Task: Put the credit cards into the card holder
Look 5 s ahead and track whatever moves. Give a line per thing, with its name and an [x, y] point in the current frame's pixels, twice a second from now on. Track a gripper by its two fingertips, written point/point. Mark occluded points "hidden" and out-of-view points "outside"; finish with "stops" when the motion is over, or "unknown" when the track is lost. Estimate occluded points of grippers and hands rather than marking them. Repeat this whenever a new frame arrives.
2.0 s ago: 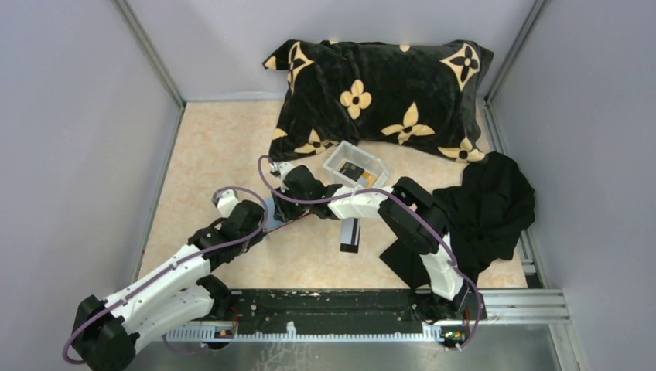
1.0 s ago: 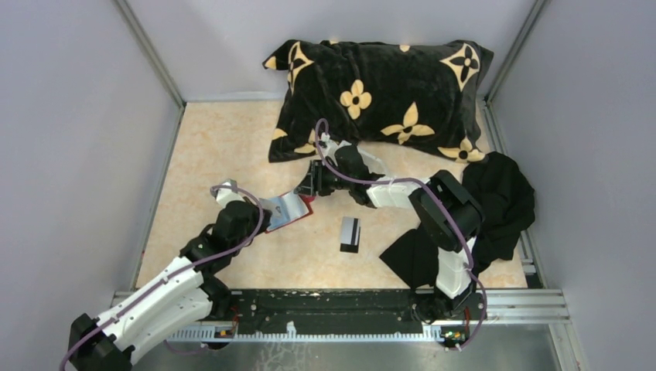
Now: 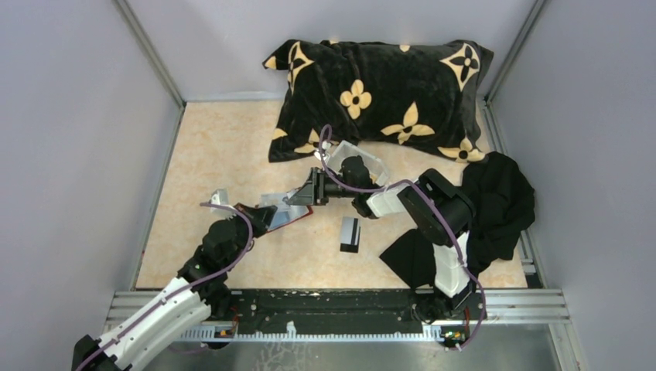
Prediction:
white credit card: [277, 202] [283, 200] [286, 200] [288, 193] [294, 191] [293, 195] [293, 199] [298, 204] [307, 210] [313, 215] [316, 216]
robot's left gripper: [274, 206]/[274, 206] [282, 205]/[282, 205] [278, 207]/[283, 202] [281, 210]/[285, 204] [283, 204]/[285, 199] [288, 208]/[292, 202] [290, 200]/[290, 200] [292, 198]/[292, 198] [307, 204]/[307, 204] [313, 213]/[313, 213] [316, 214]/[316, 214]
robot's right gripper: [288, 202]/[292, 202] [290, 200]/[291, 201] [295, 201]/[295, 201] [297, 193]/[297, 193] [303, 192]/[304, 192] [302, 195]/[302, 195] [301, 203]/[301, 203] [308, 202]/[310, 203] [320, 201]/[324, 200] [321, 204]/[326, 202] [320, 211]/[323, 208]

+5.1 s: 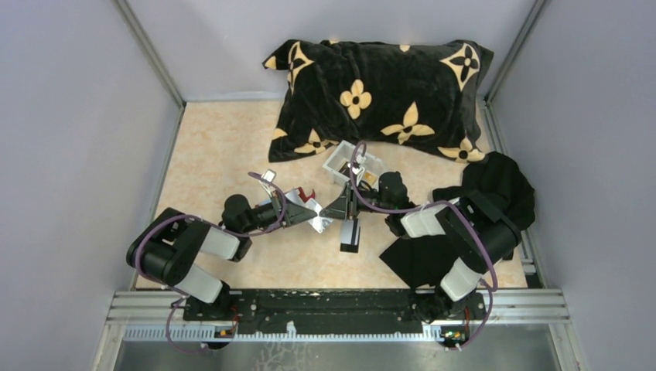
white credit card: [317, 216] [314, 212] [301, 205] [293, 203] [293, 205] [291, 205] [290, 204] [289, 204] [288, 205] stops
robot's left gripper: [316, 213]/[316, 213] [306, 207]/[308, 205] [277, 198]/[280, 195] [265, 214]/[265, 214] [262, 222]/[262, 222] [261, 223]/[261, 223] [263, 222]/[263, 222] [266, 222]/[266, 222] stops
robot's right gripper: [320, 212]/[322, 211] [317, 211]/[317, 211] [299, 196]/[299, 195] [295, 199]/[296, 199] [293, 201]/[294, 201] [292, 202]/[292, 202] [289, 203]/[289, 203] [288, 203]/[288, 203] [286, 205]/[286, 205] [281, 205]/[287, 205] [275, 208]/[286, 204]

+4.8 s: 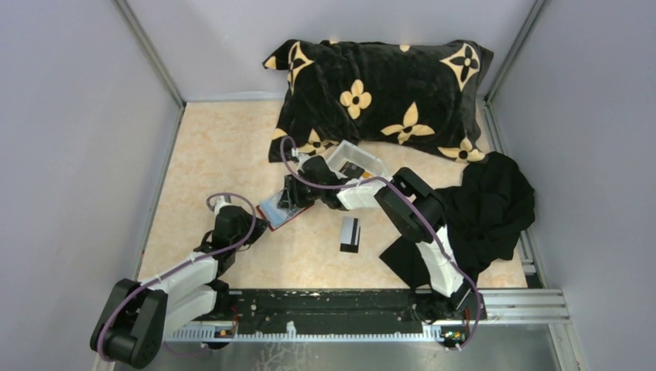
red card holder with clear sleeves: [283, 206] [282, 206] [281, 205] [281, 205] [281, 205] [284, 203] [286, 203] [293, 203] [303, 203] stops
robot's left gripper: [268, 222]/[268, 222] [269, 222]/[269, 222] [269, 222]/[269, 222] [269, 222]/[269, 222] [269, 222]/[269, 222] [268, 224]/[268, 224] [269, 224]/[269, 224] [269, 224]/[269, 224] [269, 224]/[269, 224] [271, 222]/[271, 222] [283, 218]/[283, 218]
robot's right gripper: [278, 207]/[287, 205] [269, 213]/[285, 204] [266, 215]/[285, 202] [269, 215]/[286, 202] [270, 214]/[288, 201] [273, 212]/[291, 199] [274, 212]/[292, 200] [278, 210]/[298, 199] [290, 209]/[310, 199] [295, 211]/[316, 202] [303, 207]/[321, 202]

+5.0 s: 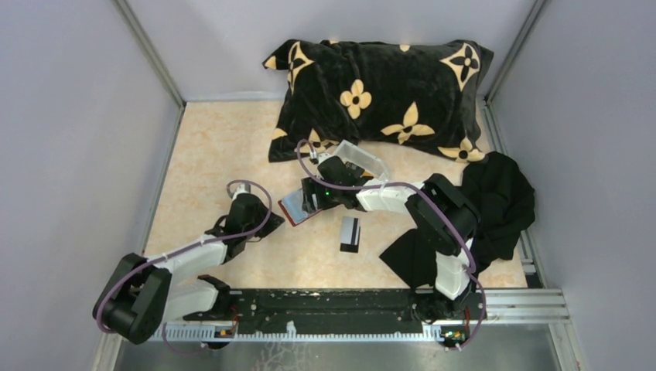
robot's right gripper: [304, 207]/[321, 202] [311, 206]/[319, 205] [312, 207]/[313, 207] [309, 202]/[309, 202] [310, 206]/[312, 206] [309, 204]/[317, 204] [309, 203]/[319, 201] [307, 204]/[313, 202] [306, 197]/[307, 197] stops

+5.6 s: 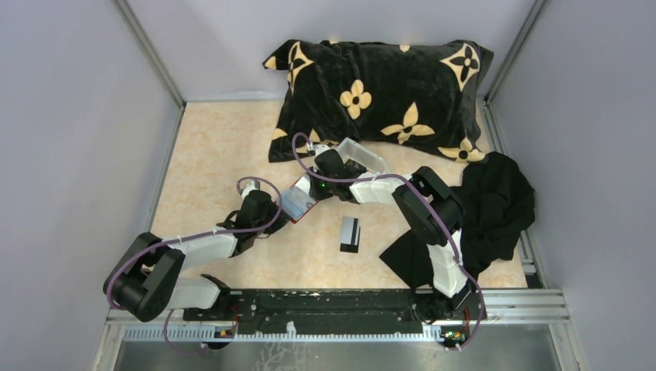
robot's right gripper: [310, 194]/[311, 194] [306, 197]/[306, 196] [305, 196]/[307, 196] [308, 189]/[312, 188] [315, 204]/[315, 204] [316, 209]/[316, 208] [311, 211]/[311, 211] [307, 214]/[307, 213] [309, 215]/[310, 214] [305, 209]/[305, 209] [306, 210]/[307, 210]

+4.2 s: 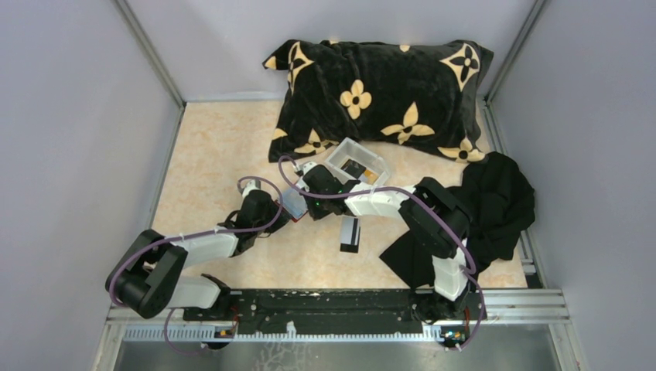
robot's left gripper: [290, 215]/[290, 215] [290, 215]/[290, 215] [290, 215]/[290, 215] [290, 215]/[290, 215] [291, 215]/[291, 215] [291, 214]/[291, 214] [291, 215]/[291, 215] [287, 216]/[287, 216] [277, 219]/[277, 219] stops
robot's right gripper: [310, 214]/[310, 214] [304, 208]/[304, 208] [308, 210]/[308, 210] [309, 211]/[310, 211] [307, 211]/[307, 211] [307, 211]/[307, 211] [303, 208]/[303, 208] [307, 205]/[317, 200] [311, 194]/[328, 189] [308, 202]/[325, 199] [308, 200]/[321, 199]

